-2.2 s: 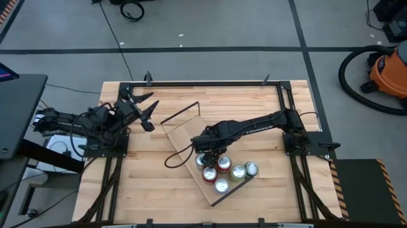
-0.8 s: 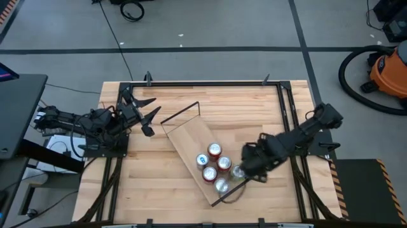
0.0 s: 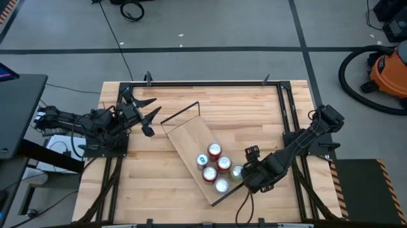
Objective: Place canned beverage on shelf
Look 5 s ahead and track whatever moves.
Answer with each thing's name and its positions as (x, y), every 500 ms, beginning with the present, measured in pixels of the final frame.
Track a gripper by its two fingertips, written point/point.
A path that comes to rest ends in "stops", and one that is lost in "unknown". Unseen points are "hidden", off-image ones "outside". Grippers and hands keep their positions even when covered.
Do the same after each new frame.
green beverage can: hidden hidden hidden hidden hidden hidden hidden (198, 136) (188, 142) stops
robot's left gripper: (156, 99)/(160, 107) (155, 98)/(160, 106) (155, 98)/(160, 106) (155, 98)/(160, 106) (155, 98)/(160, 106) (155, 98)/(160, 106) (156, 100)/(161, 107) (149, 101)/(153, 109) stops
robot's right gripper: (255, 175)/(249, 160) (256, 177)/(249, 162) (253, 177)/(247, 164) (257, 167)/(253, 154) (249, 150)/(247, 136) (232, 138)/(230, 125) (215, 131)/(214, 118) (201, 136)/(201, 123) (190, 145)/(190, 131) (190, 139)/(190, 126) (188, 143)/(188, 130)

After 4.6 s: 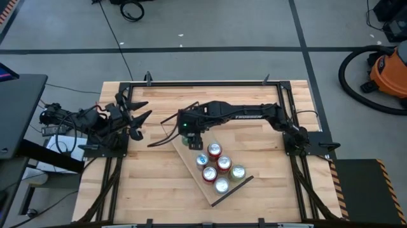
silver can with blue tab: (202, 161) (202, 161) (202, 161) (202, 161) hidden hidden hidden hidden hidden (196, 153) (196, 152)
robot's right gripper: (189, 139)/(190, 125) (189, 143)/(189, 130) (188, 144)/(187, 130) (189, 145)/(189, 127) (199, 168)/(195, 151) (202, 169)/(198, 153) (197, 164)/(194, 152) (193, 159)/(192, 146) (194, 160)/(193, 146) (195, 155)/(194, 140) (203, 181)/(198, 165)

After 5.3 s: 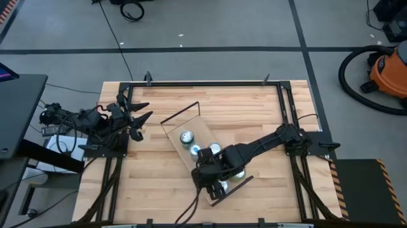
robot's right gripper: (205, 185)/(201, 169) (207, 184)/(203, 170) (208, 178)/(204, 165) (200, 175)/(196, 163) (211, 176)/(208, 160) (213, 175)/(210, 159) (207, 176)/(202, 162) (206, 175)/(201, 161) (206, 175)/(202, 160) (205, 176)/(200, 159) (211, 170)/(209, 152)

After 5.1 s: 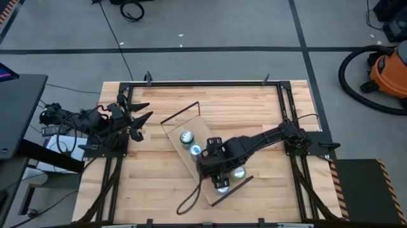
robot's right gripper: (212, 173)/(209, 155) (208, 177)/(205, 159) (202, 177)/(200, 159) (201, 176)/(199, 159) (202, 177)/(199, 160) (205, 179)/(202, 162) (204, 179)/(201, 162) (203, 171)/(201, 153) (209, 159)/(208, 140) (228, 140)/(229, 124) (241, 128)/(244, 112)

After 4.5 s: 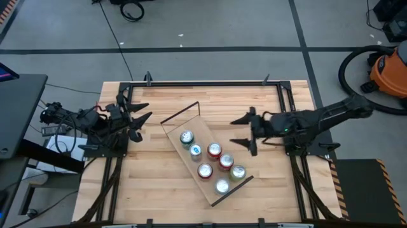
robot's left gripper: (149, 104)/(152, 112) (148, 103)/(151, 111) (148, 103)/(151, 111) (148, 103)/(151, 111) (144, 98)/(149, 107) (142, 96)/(146, 105) (161, 126)/(162, 133) stops
robot's right gripper: (228, 140)/(229, 124) (241, 128)/(244, 112) (243, 130)/(246, 114) (248, 132)/(250, 117) (250, 131)/(252, 117) (250, 129)/(253, 116) (250, 129)/(253, 116) (250, 129)/(253, 116) (253, 127)/(254, 114) stops

